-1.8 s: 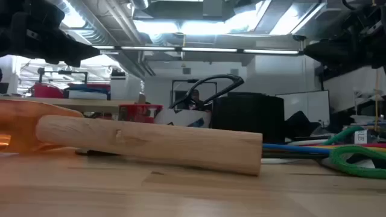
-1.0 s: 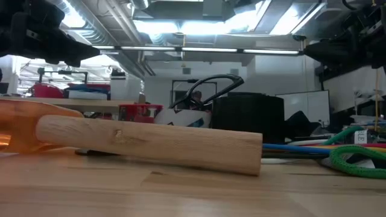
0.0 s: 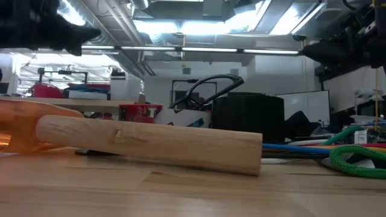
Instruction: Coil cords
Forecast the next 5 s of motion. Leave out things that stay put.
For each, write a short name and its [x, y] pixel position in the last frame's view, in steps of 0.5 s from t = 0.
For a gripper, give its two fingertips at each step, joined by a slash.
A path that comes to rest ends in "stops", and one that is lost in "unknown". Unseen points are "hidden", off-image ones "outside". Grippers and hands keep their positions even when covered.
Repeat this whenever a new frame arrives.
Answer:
black spool of green wire: hidden hidden hidden hidden hidden hidden hidden [117, 117] [140, 75] [175, 35] [193, 36]
orange mallet with wooden handle: [128, 139] [128, 139] [128, 139] [128, 139] [128, 139] [127, 141] [127, 143] [124, 144] [119, 143] stops
red wire spool: [141, 117] [141, 117] [141, 117] [141, 117] [141, 117] [141, 117] [141, 117] [141, 117] [147, 119] [151, 120] [151, 120]
robot's left gripper: [101, 33]/[101, 33] [100, 23]/[100, 23] [115, 29]/[115, 29] [85, 77]/[86, 70] [86, 108]/[90, 92] [97, 129]/[101, 112] [91, 137]/[95, 122] [86, 116]/[87, 115] [130, 63]/[130, 63] [170, 15]/[170, 15] [181, 38]/[181, 38]
robot's right gripper: [303, 54]/[302, 56] [304, 36]/[302, 38] [302, 40]/[301, 42] [302, 40]/[300, 43] [302, 46]/[301, 49] [304, 46]/[302, 49] [304, 48]/[302, 51] [304, 48]/[302, 51] [304, 47]/[302, 50] [300, 41]/[299, 44] [281, 56]/[280, 59]

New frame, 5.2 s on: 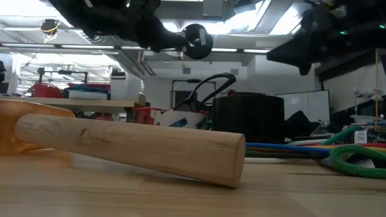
black spool of green wire: [196, 42] [196, 42] [197, 42] [197, 41] [197, 40] [197, 40] [198, 39] [198, 40] [197, 42] [195, 49] [184, 75]
robot's left gripper: [186, 44]/[186, 44] [188, 44]/[188, 44] [188, 44]/[188, 44] [188, 43]/[188, 43] [188, 42]/[188, 42] [187, 45]/[187, 45] [188, 42]/[188, 42] [188, 40]/[188, 40] [188, 38]/[188, 38] [189, 43]/[189, 43] [176, 69]/[176, 69]
robot's right gripper: [265, 58]/[265, 60] [225, 58]/[225, 59] [213, 45]/[214, 47] [213, 44]/[213, 46] [213, 44]/[213, 46] [213, 45]/[214, 47] [213, 40]/[213, 42] [213, 39]/[213, 41] [205, 52]/[205, 52] [212, 71]/[212, 71] [213, 74]/[213, 75]

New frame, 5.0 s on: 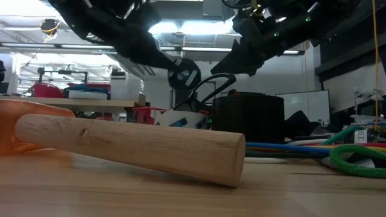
black spool of green wire: [184, 75] [188, 65] [190, 58] [184, 60] [183, 60] [189, 60] [181, 59] [170, 57] [166, 39] [169, 26] [168, 25]
robot's left gripper: [176, 69]/[176, 69] [180, 58]/[180, 58] [182, 48]/[182, 48] [180, 51]/[180, 50] [180, 51]/[180, 51] [181, 52]/[181, 52] [179, 64]/[179, 64] [164, 49]/[164, 49] [159, 30]/[158, 30] [160, 18]/[160, 18] [159, 22]/[159, 22]
robot's right gripper: [213, 74]/[213, 75] [206, 60]/[206, 60] [203, 59]/[203, 59] [191, 62]/[191, 62] [188, 55]/[188, 55] [180, 21]/[180, 21] [188, 47]/[188, 47] [197, 62]/[198, 62] [190, 49]/[195, 58] [188, 42]/[191, 50] [189, 45]/[189, 46]

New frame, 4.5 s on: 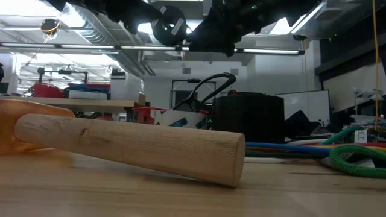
black spool of green wire: [169, 26] [168, 25] [166, 25] [164, 31] [162, 37] [151, 46] [142, 15] [137, 20] [135, 51] [132, 81] [131, 76]
robot's left gripper: [160, 18]/[160, 18] [159, 22]/[159, 22] [154, 14]/[154, 14] outside [164, 10]/[164, 10] [143, 40]/[143, 40] outside outside [170, 3]/[170, 3] [142, 71]/[142, 71] [121, 86]/[121, 86]
robot's right gripper: [188, 42]/[191, 50] [189, 45]/[189, 46] [179, 12]/[179, 12] [174, 41]/[174, 41] [205, 75]/[205, 75] [203, 52]/[203, 52] [191, 31]/[191, 31] [193, 52]/[193, 52] [223, 84]/[223, 84] [235, 91]/[235, 91] [230, 88]/[230, 88]

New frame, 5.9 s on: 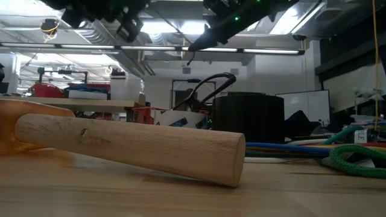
black spool of green wire: [130, 27] [137, 4] [139, 5] [149, 24] [159, 42] [166, 49] [167, 45] [168, 42] [168, 40] [172, 47] [179, 59]
robot's left gripper: outside outside outside [158, 29]/[158, 29] [157, 48]/[157, 48] [159, 40]/[158, 40] [160, 34]/[160, 34] [160, 33]/[160, 33] [159, 30]/[159, 30] [159, 30]/[159, 30] [162, 33]/[162, 33]
robot's right gripper: [191, 52]/[191, 52] [191, 54]/[192, 54] [189, 50]/[190, 52] [201, 65]/[203, 70] [212, 75]/[213, 80] [191, 51]/[194, 59] [179, 57]/[181, 67] [176, 53]/[178, 61] [177, 55]/[177, 57] [177, 55]/[177, 55] [181, 61]/[181, 61]

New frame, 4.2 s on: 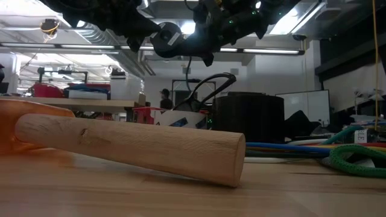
black spool of green wire: [168, 40] [175, 52] [182, 64] [188, 74] [188, 71] [188, 69] [188, 68] [188, 69] [187, 72] [182, 68] [177, 61]
robot's left gripper: [159, 30]/[159, 30] [160, 32]/[160, 32] [162, 33]/[162, 33] [164, 37]/[163, 29] [178, 51]/[177, 44] [191, 58]/[191, 48] [193, 62]/[193, 52] [193, 58]/[193, 57] [188, 57]/[188, 57] [156, 67]/[156, 67] [155, 64]/[155, 64]
robot's right gripper: [177, 54]/[177, 55] [178, 56]/[178, 56] [183, 63]/[183, 63] [201, 86]/[201, 86] [200, 82]/[200, 82] [200, 80]/[200, 80] [199, 80]/[199, 80] [199, 80]/[199, 80] [203, 83]/[203, 83] [194, 82]/[194, 82] [185, 64]/[185, 64]

